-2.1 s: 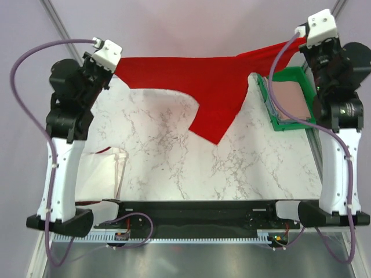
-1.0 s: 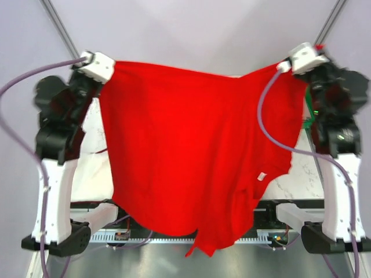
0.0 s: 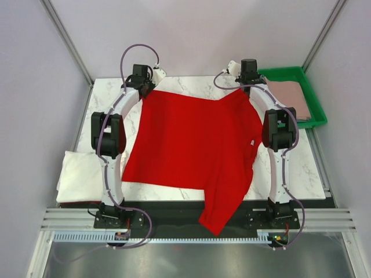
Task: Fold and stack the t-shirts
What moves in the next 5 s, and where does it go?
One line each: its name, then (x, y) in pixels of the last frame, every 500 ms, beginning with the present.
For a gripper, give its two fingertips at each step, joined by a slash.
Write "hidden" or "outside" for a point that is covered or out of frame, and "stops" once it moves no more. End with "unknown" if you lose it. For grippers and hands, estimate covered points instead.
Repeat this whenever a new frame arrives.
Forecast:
red t-shirt: (197, 148) (196, 138) (195, 131) (194, 126) (193, 126) (193, 128) (192, 132) stops
robot's left gripper: (144, 91)/(144, 91) (143, 76)/(143, 76) (144, 57)/(144, 57) (146, 81)/(146, 81) (139, 73)/(139, 73) (138, 73)/(138, 73) (138, 85)/(138, 85) (135, 93)/(136, 95) (132, 85)/(137, 90) (140, 93)/(144, 96) (140, 95)/(143, 98)
robot's right gripper: (255, 78)/(255, 78) (254, 71)/(254, 71) (255, 71)/(255, 71) (253, 77)/(253, 77) (248, 75)/(248, 75) (250, 87)/(250, 87) (243, 102)/(243, 102) (238, 116)/(238, 116) (233, 108)/(235, 106) (235, 113)/(236, 112) (233, 116)/(234, 115)

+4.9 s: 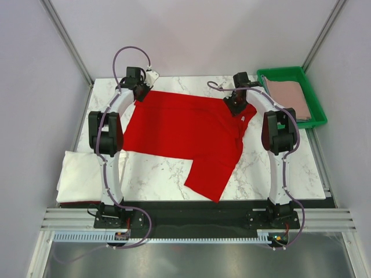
robot's left gripper: (140, 94)/(143, 97) (141, 96)/(144, 98) (142, 99)/(145, 100) (143, 98)/(145, 100) (143, 95)/(146, 98) (145, 99)/(148, 102) (148, 110)/(151, 113) stops
robot's right gripper: (233, 116)/(234, 115) (234, 116)/(235, 115) (234, 115)/(234, 115) (213, 127)/(214, 126) (229, 108)/(231, 106) (239, 109)/(241, 107) (208, 125)/(209, 123) (207, 133)/(208, 131) (209, 135)/(210, 134) (210, 134)/(210, 134) (208, 130)/(208, 130)

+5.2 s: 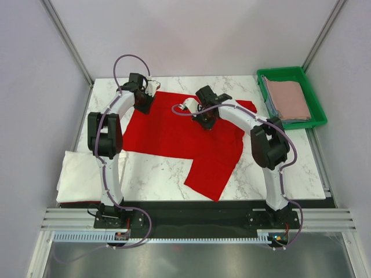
red t-shirt: (191, 133) (191, 133) (191, 133) (191, 133) (192, 133) (193, 133) (193, 133) (193, 132) (195, 128) (196, 123) (196, 123)
robot's left gripper: (146, 111)/(149, 113) (145, 100)/(149, 103) (144, 99)/(148, 101) (143, 100)/(147, 102) (144, 104)/(147, 106) (144, 105)/(147, 106) (143, 99)/(146, 101) (142, 99)/(146, 101) (141, 99)/(145, 101) (141, 96)/(145, 99) (135, 83)/(142, 87)
robot's right gripper: (204, 129)/(204, 129) (213, 107)/(214, 106) (247, 105)/(248, 104) (246, 119)/(247, 118) (245, 122)/(246, 121) (251, 120)/(252, 120) (253, 103)/(254, 102) (249, 106)/(251, 105) (249, 97)/(251, 96) (248, 88)/(251, 86) (253, 74)/(259, 70)

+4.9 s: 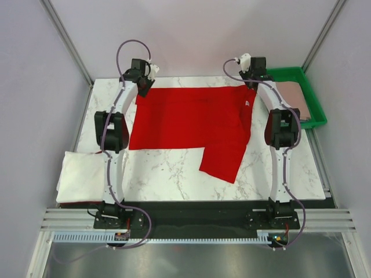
red t-shirt: (196, 123) (196, 123) (196, 123) (196, 123) (196, 123) (196, 123) (196, 123) (196, 122) (195, 122) (195, 119) (195, 112)
robot's left gripper: (139, 90)/(144, 94) (132, 105)/(142, 110) (132, 123)/(140, 127) (127, 125)/(134, 128) (127, 126)/(135, 129) (126, 125)/(134, 128) (125, 125)/(133, 128) (127, 139)/(133, 141) (130, 147)/(133, 148) (131, 141)/(131, 141) (132, 112)/(132, 112)
robot's right gripper: (250, 82)/(255, 79) (241, 111)/(245, 106) (238, 175)/(238, 168) (234, 179)/(232, 174) (232, 183)/(230, 177) (231, 183)/(229, 178) (232, 180)/(232, 180) (229, 168)/(229, 168) (229, 169)/(229, 169) (234, 146)/(234, 146) (240, 111)/(240, 111)

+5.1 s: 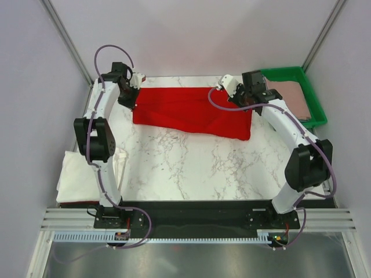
robot's left gripper: (134, 109)/(134, 109) (136, 104)/(136, 104) (136, 104)/(136, 104) (129, 101)/(136, 104) (138, 117)/(142, 120) (138, 116)/(143, 119) (137, 116)/(142, 119) (134, 109)/(140, 114) (137, 119)/(140, 125) (137, 114)/(140, 120) (139, 119)/(140, 122)
robot's right gripper: (239, 103)/(239, 103) (235, 79)/(235, 79) (234, 76)/(234, 76) (244, 85)/(250, 79) (246, 120)/(251, 115) (245, 125)/(248, 121) (251, 120)/(251, 120) (250, 117)/(253, 114) (248, 114)/(252, 111) stops

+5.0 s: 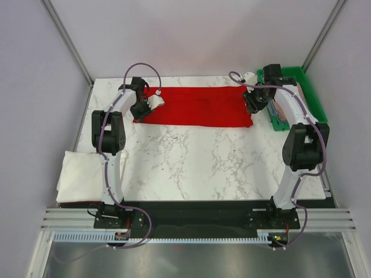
red t-shirt: (193, 107) (194, 112) (192, 128) (189, 138) (189, 139) (192, 137) (196, 134) (196, 134) (196, 135) (198, 136) (199, 136)
robot's left gripper: (138, 119)/(140, 122) (140, 135)/(140, 135) (154, 167)/(154, 167) (168, 165)/(169, 169) (167, 168)/(167, 171) (171, 168)/(171, 170) (196, 163)/(196, 165) (184, 163)/(184, 165) (182, 169)/(182, 170) (195, 175)/(195, 177) (196, 159)/(197, 165)
robot's right gripper: (247, 112)/(251, 109) (246, 112)/(248, 110) (231, 121)/(232, 119) (229, 115)/(230, 114) (231, 119)/(232, 118) (228, 112)/(230, 110) (227, 101)/(229, 99) (227, 96)/(229, 94) (225, 112)/(227, 110) (219, 107)/(221, 105) (225, 106)/(229, 103)

